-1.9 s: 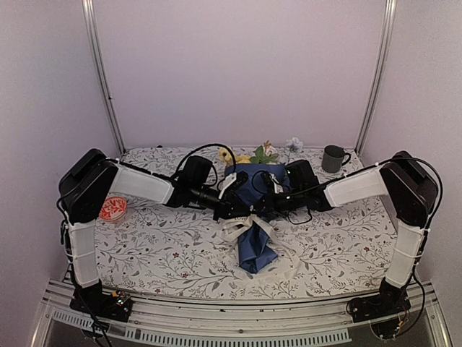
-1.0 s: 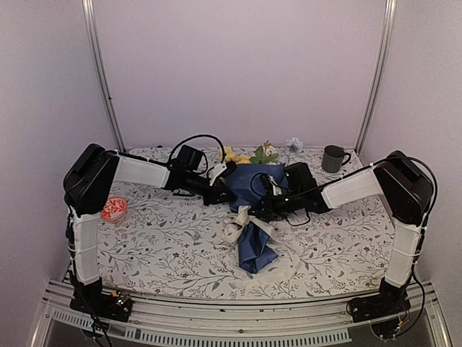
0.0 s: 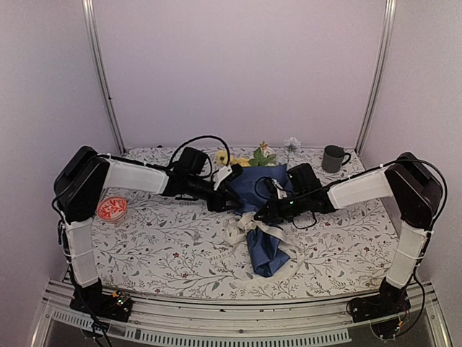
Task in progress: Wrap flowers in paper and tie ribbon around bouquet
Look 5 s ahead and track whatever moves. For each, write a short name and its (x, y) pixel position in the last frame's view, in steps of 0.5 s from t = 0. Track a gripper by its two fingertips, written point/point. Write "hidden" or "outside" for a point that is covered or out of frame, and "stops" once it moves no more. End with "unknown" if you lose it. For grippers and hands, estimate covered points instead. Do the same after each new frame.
robot's left gripper: (239, 200)/(242, 207) (247, 200)/(251, 211) (247, 205)/(252, 218) (250, 212)/(251, 213) (254, 213)/(255, 213) (255, 214)/(255, 214) (255, 215)/(255, 215) (255, 217)/(255, 217) (254, 218)/(255, 222) (246, 208)/(247, 219) (239, 194)/(243, 203)
robot's right gripper: (255, 218)/(255, 218) (259, 222)/(259, 222) (261, 232)/(261, 232) (261, 231)/(261, 231) (259, 218)/(260, 218) (256, 221)/(257, 222) (253, 224)/(254, 224) (253, 221)/(253, 221) (249, 219)/(249, 219) stops

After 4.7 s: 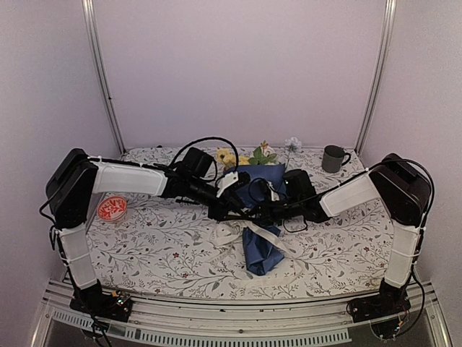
robot's left gripper: (243, 207)/(245, 217) (239, 200)/(243, 212) (241, 201)/(246, 214) (241, 205)/(246, 217) (241, 209)/(245, 217) (244, 214)/(244, 214) (245, 219)/(245, 219) (246, 211)/(248, 218) (248, 220)/(248, 220) (245, 215)/(249, 226) (244, 212)/(247, 223)
robot's right gripper: (246, 217)/(246, 217) (246, 217)/(247, 217) (249, 215)/(250, 216) (251, 207)/(256, 210) (251, 199)/(256, 201) (251, 204)/(256, 206) (249, 200)/(251, 201) (251, 214)/(253, 215) (251, 217)/(252, 217) (249, 219)/(250, 220) (248, 222)/(250, 222)

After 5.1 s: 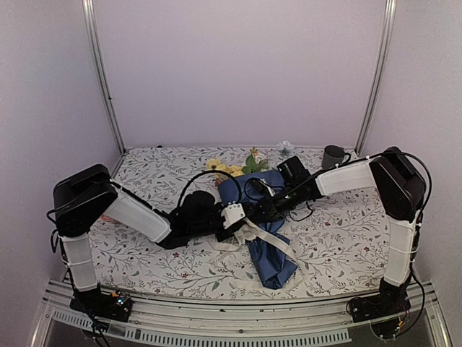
cream printed ribbon: (258, 249) (258, 249) (258, 249) (258, 249) (258, 249) (258, 249) (258, 249) (259, 246) (261, 242) (263, 237) (264, 231)
robot's left gripper: (243, 214)/(247, 222) (243, 217)/(246, 226) (243, 216)/(246, 237) (223, 216)/(226, 225) (227, 221)/(230, 232) (233, 214)/(237, 225) (217, 221)/(224, 233) (222, 226)/(229, 237) (225, 221)/(233, 231) (226, 221)/(234, 231) (233, 225)/(238, 235)
robot's right gripper: (247, 221)/(249, 222) (249, 222)/(250, 222) (249, 221)/(249, 221) (248, 223)/(248, 222) (246, 219)/(247, 218) (251, 203)/(256, 201) (281, 234)/(292, 232) (290, 260)/(297, 260) (294, 250)/(295, 250) (298, 191)/(298, 191) (296, 187)/(296, 187)

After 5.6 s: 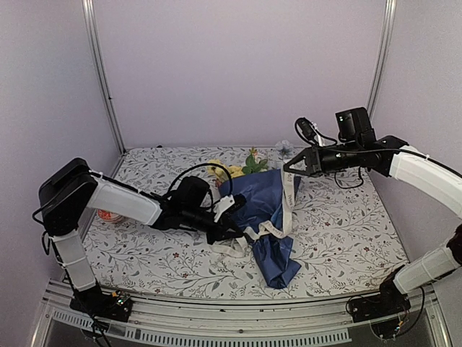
cream printed ribbon: (265, 223) (255, 218) (243, 234) (242, 236) (241, 237) (238, 238) (235, 238) stops
robot's left gripper: (243, 235)/(243, 235) (260, 234)/(260, 235) (261, 237)/(261, 237) (261, 238)/(261, 238) (259, 239)/(259, 239) (249, 220)/(249, 220) (248, 213)/(248, 213) (248, 214)/(248, 214) (248, 213)/(249, 214) (244, 220)/(248, 231) (251, 231)/(252, 234)
robot's right gripper: (285, 169)/(285, 169) (233, 149)/(234, 149) (179, 179)/(189, 178) (187, 181)/(208, 176) (207, 193)/(231, 178) (256, 198)/(262, 192) (253, 224)/(257, 220) (243, 221)/(251, 214) (247, 225)/(247, 225) (249, 219)/(249, 219) (249, 221)/(249, 221)

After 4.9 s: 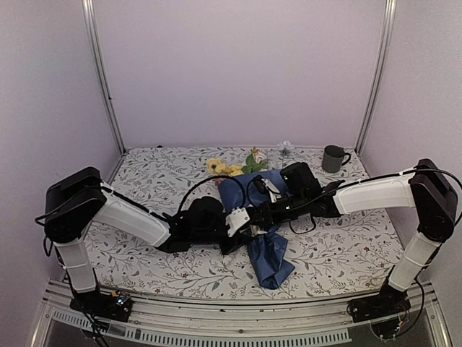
cream printed ribbon: (235, 235) (235, 233) (235, 230) (236, 228) (236, 226) (237, 226) (237, 226) (238, 226) (238, 226) (241, 226) (250, 233)
robot's left gripper: (248, 228)/(253, 239) (247, 233)/(247, 233) (247, 221)/(247, 221) (229, 203)/(229, 203) (235, 207)/(235, 207) (241, 212)/(241, 212) (232, 207)/(240, 210) (179, 205)/(196, 207) (190, 212)/(190, 212) (258, 205)/(258, 206) (323, 206)/(323, 206)
robot's right gripper: (249, 221)/(249, 221) (242, 221)/(252, 219) (241, 214)/(249, 212) (250, 203)/(258, 201) (241, 203)/(250, 201) (239, 205)/(247, 202) (242, 203)/(242, 203) (242, 202)/(242, 202) (242, 203)/(242, 203) (236, 202)/(236, 202) (233, 204)/(234, 204)

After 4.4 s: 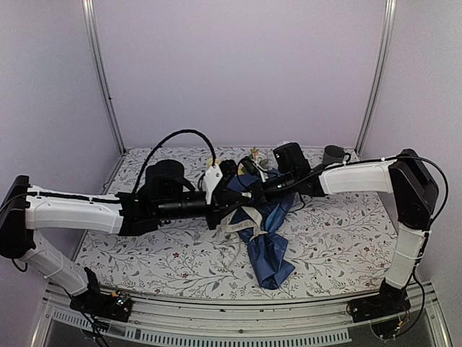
cream printed ribbon: (240, 226) (249, 232) (257, 238) (262, 241) stops
robot's left gripper: (248, 200)/(248, 200) (317, 204)/(317, 204) (329, 212)/(334, 233) (293, 217)/(296, 241) (221, 204)/(233, 218) (227, 215)/(242, 230) (235, 213)/(248, 226) (233, 209)/(244, 223) (232, 211)/(240, 221) (229, 228)/(236, 230) (237, 218)/(244, 228)
robot's right gripper: (237, 202)/(237, 202) (233, 204)/(233, 204) (237, 207)/(237, 207) (236, 210)/(236, 210) (240, 215)/(240, 215) (232, 209)/(233, 210) (228, 208)/(229, 208) (228, 206)/(229, 208) (227, 206)/(228, 207) (232, 206)/(233, 207) (235, 206)/(236, 207)

